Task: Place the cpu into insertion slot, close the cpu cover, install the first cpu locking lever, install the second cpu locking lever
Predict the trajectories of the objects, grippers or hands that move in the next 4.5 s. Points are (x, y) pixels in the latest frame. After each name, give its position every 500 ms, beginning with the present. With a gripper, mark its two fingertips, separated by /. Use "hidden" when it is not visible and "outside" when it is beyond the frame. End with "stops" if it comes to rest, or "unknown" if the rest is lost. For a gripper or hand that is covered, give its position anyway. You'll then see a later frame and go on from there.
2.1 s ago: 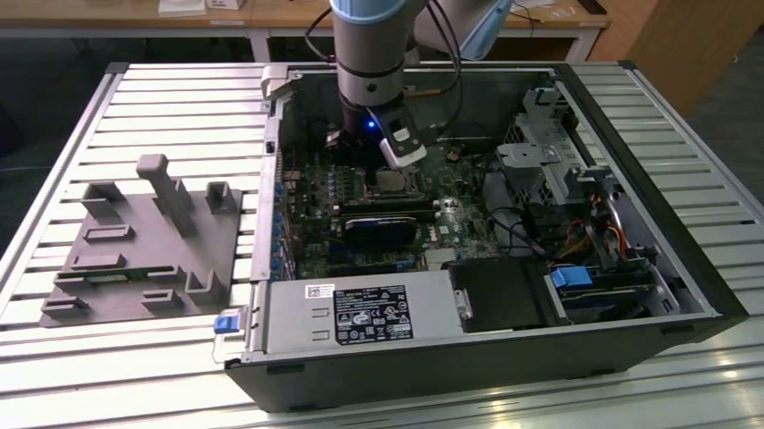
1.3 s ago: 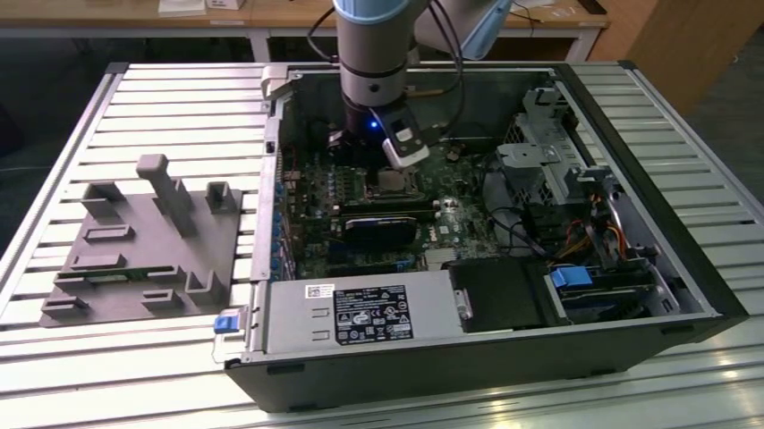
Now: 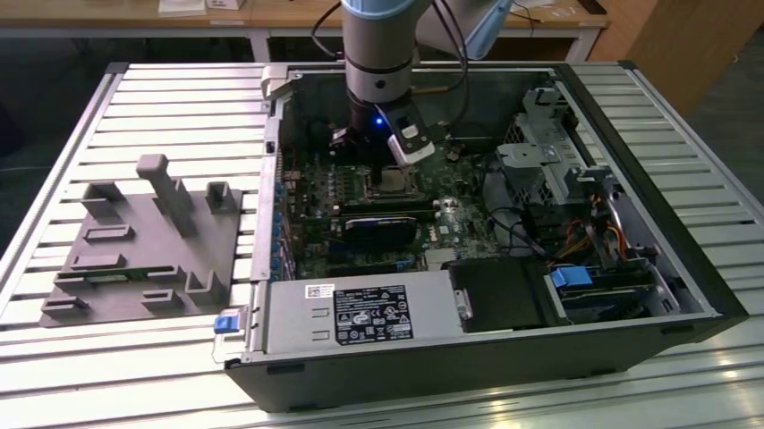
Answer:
gripper: (378, 177)/(378, 177) (378, 175)/(378, 175) (379, 173)/(378, 173) (381, 173)/(381, 173) (392, 173)/(392, 173) (394, 172)/(394, 172) (395, 165)/(395, 165) (396, 158)/(396, 158) stops

